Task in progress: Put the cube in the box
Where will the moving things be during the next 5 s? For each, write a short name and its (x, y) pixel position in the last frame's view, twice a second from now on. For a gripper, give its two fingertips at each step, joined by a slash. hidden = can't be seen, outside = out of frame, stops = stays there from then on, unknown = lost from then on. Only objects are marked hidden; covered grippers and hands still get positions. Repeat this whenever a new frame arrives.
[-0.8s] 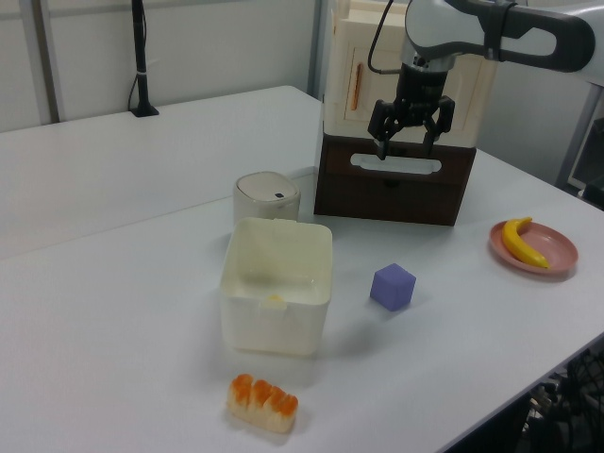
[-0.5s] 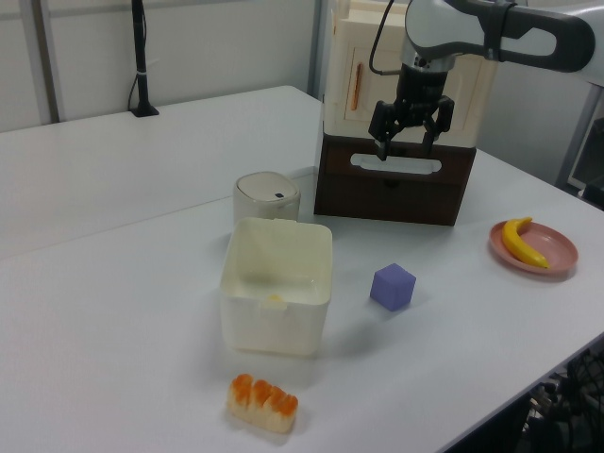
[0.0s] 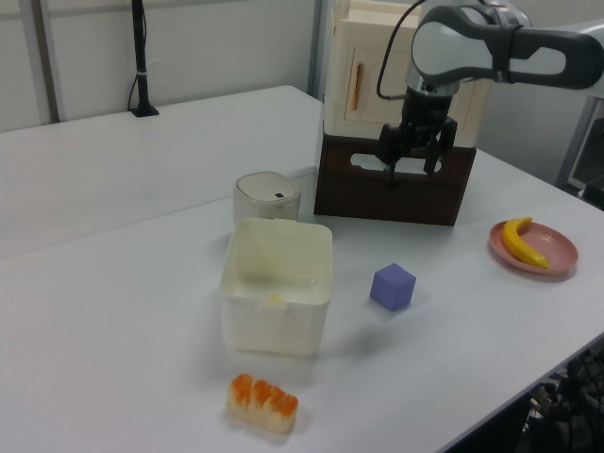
purple cube: (393, 287) (393, 287) (393, 287) (393, 287) (393, 287) (393, 287) (391, 285) (386, 249) (364, 199) (324, 195) (294, 237)
gripper: (427, 172)/(389, 179) (435, 217)/(402, 231) (433, 245)/(403, 263) (425, 254)/(398, 274) (412, 265)/(386, 286) (410, 272)/(385, 294) (407, 282)/(392, 296) (400, 256)/(385, 268) (389, 182)/(371, 193) (335, 193)/(318, 206) (321, 203)/(298, 225)

